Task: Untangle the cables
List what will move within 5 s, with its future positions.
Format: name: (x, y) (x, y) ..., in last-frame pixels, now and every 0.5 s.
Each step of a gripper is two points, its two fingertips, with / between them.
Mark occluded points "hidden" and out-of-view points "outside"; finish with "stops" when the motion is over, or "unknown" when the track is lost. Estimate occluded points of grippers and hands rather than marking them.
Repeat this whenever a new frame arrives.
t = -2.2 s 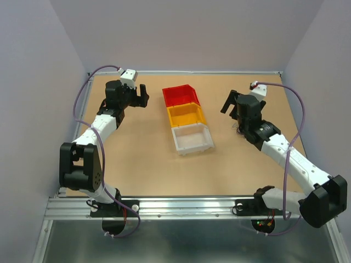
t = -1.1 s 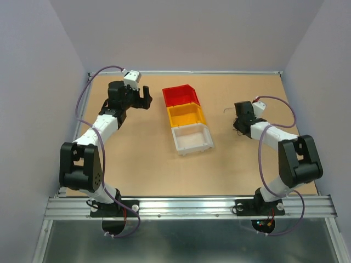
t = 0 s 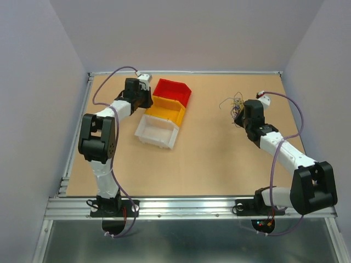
red plastic bin: (172, 92) (152, 87) stops
yellow plastic bin: (166, 111) (150, 104) stops
white plastic bin: (157, 131) (146, 126) stops
tangled bundle of thin cables: (236, 108) (208, 114) (193, 135) (191, 140) (192, 142) (194, 141) (202, 144) (203, 150) (200, 153) (197, 151) (184, 141)
thin yellow cable: (237, 106) (209, 113) (194, 133) (192, 139) (192, 141) (196, 138) (203, 141) (204, 146) (202, 149) (199, 146) (187, 135)
thin blue cable: (236, 110) (209, 116) (193, 139) (191, 143) (192, 144) (193, 140) (199, 143) (198, 149) (195, 152) (191, 150) (179, 143)
robot's left gripper: (150, 103)/(152, 103) (125, 99)/(139, 99) (160, 104)/(175, 116) (172, 123)/(181, 136) (179, 126)/(183, 132) (180, 127)/(187, 138) (174, 107)/(183, 124) (198, 118)/(202, 136) (203, 127)/(205, 142) (202, 136)/(202, 136) (189, 120)/(189, 120)
robot's right gripper: (239, 115)/(239, 116) (214, 118)/(216, 118) (196, 123)/(210, 119) (194, 134)/(200, 133) (196, 124)/(196, 124) (206, 120)/(206, 120) (211, 116)/(211, 116) (208, 119)/(208, 119) (205, 120)/(205, 120) (199, 123)/(202, 119) (190, 133)/(194, 127)

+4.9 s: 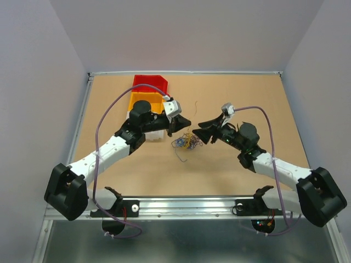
tangled bundle of thin cables: (187, 142) (180, 142) (188, 147) (183, 145) (176, 125) (201, 111) (208, 123) stops
thin yellow cable: (189, 136) (184, 133) (188, 137) (182, 122) (156, 73) (104, 75) (60, 115) (100, 126) (131, 135) (137, 139) (137, 140)
thin blue cable: (180, 142) (178, 145) (188, 149) (184, 147) (176, 126) (201, 111) (206, 122) stops
robot's left gripper: (191, 123)/(191, 123) (190, 120)/(190, 120) (192, 127)/(192, 127) (194, 118)/(194, 118) (120, 28)/(120, 28) (26, 11)/(26, 11) outside (152, 67)/(152, 67) (151, 70)/(151, 70) (162, 93)/(162, 93) (162, 95)/(162, 95)
robot's right gripper: (192, 131)/(197, 125) (183, 141)/(187, 135) (184, 137)/(186, 134) (180, 136)/(180, 136) (174, 119)/(174, 119) (218, 108)/(219, 108) (226, 118)/(227, 119) (217, 116)/(220, 117) (202, 118)/(207, 117) (179, 139)/(184, 133) (152, 137)/(157, 128)

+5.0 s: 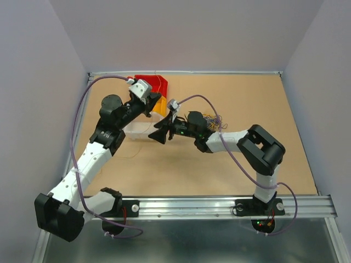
thin yellow cable: (137, 140) (135, 138) (133, 140) (133, 140) (136, 140) (136, 140) (143, 118) (148, 98) (148, 90) (144, 83) (140, 84)
robot's left gripper: (160, 94)/(160, 94) (145, 89)/(145, 89) (135, 88)/(135, 88) (140, 89)/(140, 89) (143, 91)/(143, 91) (142, 92)/(142, 92) (133, 87)/(133, 87) (131, 81)/(131, 81) (131, 80)/(131, 80) (121, 78)/(128, 79) (94, 84)/(112, 81)
robot's right gripper: (148, 135)/(153, 126) (140, 122)/(141, 122) (138, 104)/(141, 100) (139, 125)/(145, 117) (130, 134)/(135, 126) (130, 126)/(130, 126) (144, 92)/(144, 92) (138, 68)/(138, 68) (135, 65)/(135, 65) (129, 48)/(129, 48) (129, 50)/(129, 50)

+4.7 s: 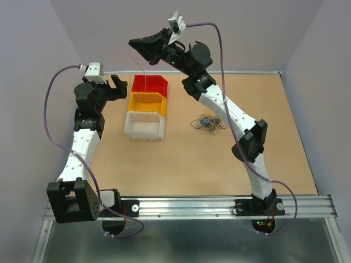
white plastic bin: (144, 125) (144, 125) (144, 125) (144, 125) (148, 126) (153, 126) (153, 128) stops
tangled bundle of thin cables: (208, 123) (208, 123) (208, 123) (208, 123) (208, 123) (208, 123) (208, 123) (208, 123) (208, 123) (203, 131) (200, 137)
thin yellow cable: (143, 79) (138, 88) (143, 104) (147, 122) (150, 124) (152, 126) (155, 129) (156, 130) (156, 130) (156, 130) hidden
thin blue cable: (206, 122) (206, 122) hidden hidden hidden hidden hidden hidden hidden (200, 131) (200, 132)
robot's left gripper: (108, 82)/(126, 82) (90, 84)/(108, 80) (91, 84)/(108, 80) (95, 84)/(111, 82) (95, 83)/(111, 81) (98, 84)/(114, 83) (103, 85)/(119, 84) (128, 89)/(144, 93) (151, 96)/(164, 106) (164, 102)/(174, 116) (176, 117)/(183, 132)
robot's right gripper: (130, 41)/(130, 41) (129, 57)/(129, 57) (140, 81)/(140, 81) (148, 96)/(148, 96) (148, 124)/(148, 124) (154, 127)/(155, 126) (147, 127)/(158, 118) (159, 119)/(174, 111) (206, 120)/(223, 121) (204, 133)/(204, 133) (203, 142)/(203, 142)

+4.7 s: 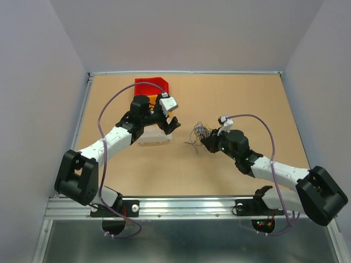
red plastic bin: (151, 88) (151, 88) (151, 88) (151, 88) (151, 88) (151, 88) (151, 88) (151, 88) (151, 88) (151, 88) (160, 90)
tangled bundle of thin cables: (200, 135) (201, 137) (201, 139) (201, 141) (204, 139) (225, 142) (234, 148) (227, 147) stops
thin blue cable: (200, 131) (200, 133) (201, 135) (201, 137) (202, 133) (193, 122) (179, 109) (156, 98) (155, 108) (157, 109) (159, 113)
robot's left gripper: (171, 109)/(180, 124) (179, 121)/(184, 137) (186, 128)/(189, 144) (192, 132)/(194, 143) (192, 135)/(192, 135) (170, 108)/(170, 108) (175, 109)/(175, 109) (152, 99)/(152, 99) (134, 92)/(150, 98) (133, 97)/(148, 100) (139, 105)/(139, 105)
robot's right gripper: (202, 139)/(202, 138) (203, 143)/(203, 142) (202, 145)/(202, 144) (200, 147)/(201, 147) (203, 144)/(204, 144) (238, 138)/(240, 138) (232, 137)/(242, 141) (225, 138)/(236, 139) (223, 140)/(234, 141) stops

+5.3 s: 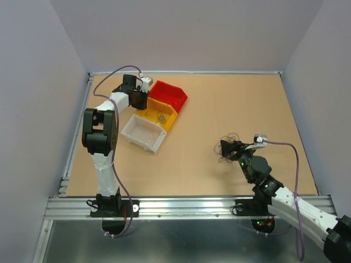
tangled bundle of thin cables: (227, 147) (221, 146) (216, 144) (214, 143) (215, 146) (216, 146) (217, 145) (199, 137) (192, 141) (196, 147) (195, 148)
robot's left gripper: (145, 108)/(146, 108) (134, 88)/(148, 97) (185, 96)/(197, 112) (192, 120)/(201, 135) (199, 126)/(203, 144) (202, 136)/(204, 152) (201, 138)/(201, 138) (193, 117)/(193, 117) (197, 127)/(197, 127) (201, 136)/(201, 136) (203, 139)/(203, 139)
robot's right gripper: (221, 140)/(233, 141) (222, 144)/(237, 149) (212, 145)/(212, 145) (214, 146)/(214, 146) (217, 147)/(217, 147) (217, 147)/(217, 147) (219, 145)/(219, 145) (219, 143)/(229, 144) (207, 147)/(215, 142) (200, 149)/(207, 143) (197, 140)/(203, 136)

